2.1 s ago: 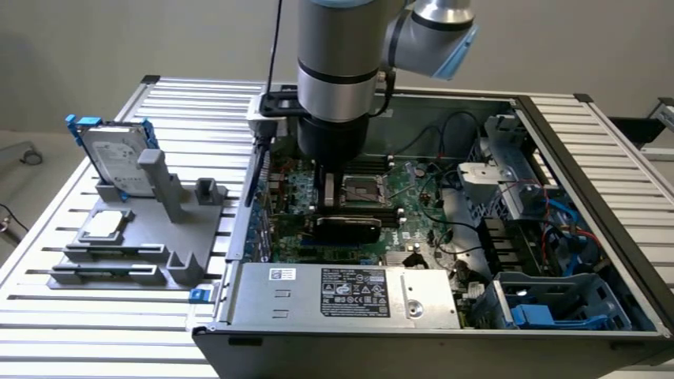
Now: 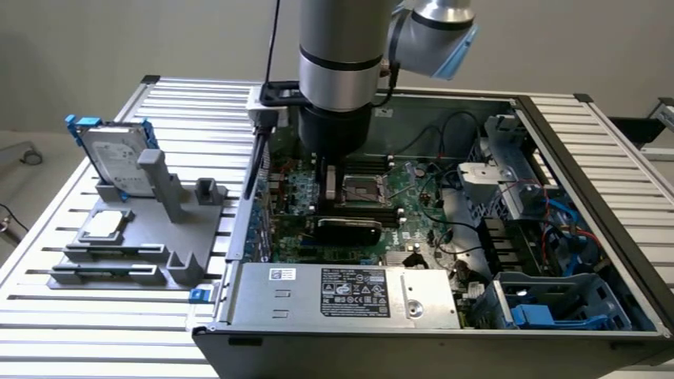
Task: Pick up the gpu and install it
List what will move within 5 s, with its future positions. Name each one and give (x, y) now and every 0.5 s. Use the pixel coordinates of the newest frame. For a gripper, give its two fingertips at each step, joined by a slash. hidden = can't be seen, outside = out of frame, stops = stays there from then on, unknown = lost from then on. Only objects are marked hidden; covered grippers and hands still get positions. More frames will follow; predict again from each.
gripper: (326, 205)/(326, 206) (321, 204)/(321, 205) (313, 205)/(313, 205) (304, 206)/(304, 207) (297, 208)/(297, 208) (289, 209)/(289, 209) (285, 208)/(285, 209) stops

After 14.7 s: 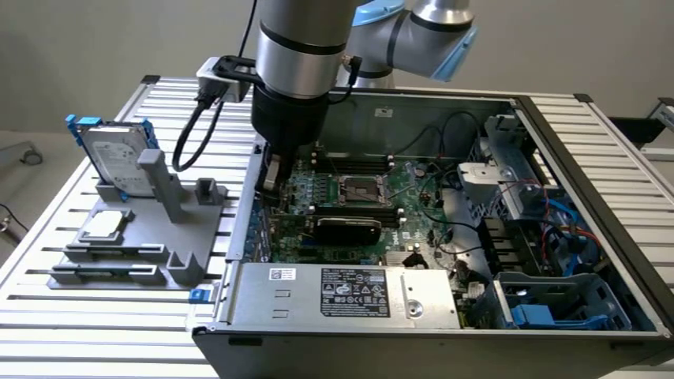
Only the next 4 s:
gripper: (272, 202)/(272, 202) (272, 203)/(272, 203) (272, 204)/(272, 204) (273, 200)/(273, 200) (278, 199)/(278, 199) (287, 198)/(287, 198) (297, 198)/(297, 198) (306, 197)/(306, 198) (315, 197)/(315, 198)

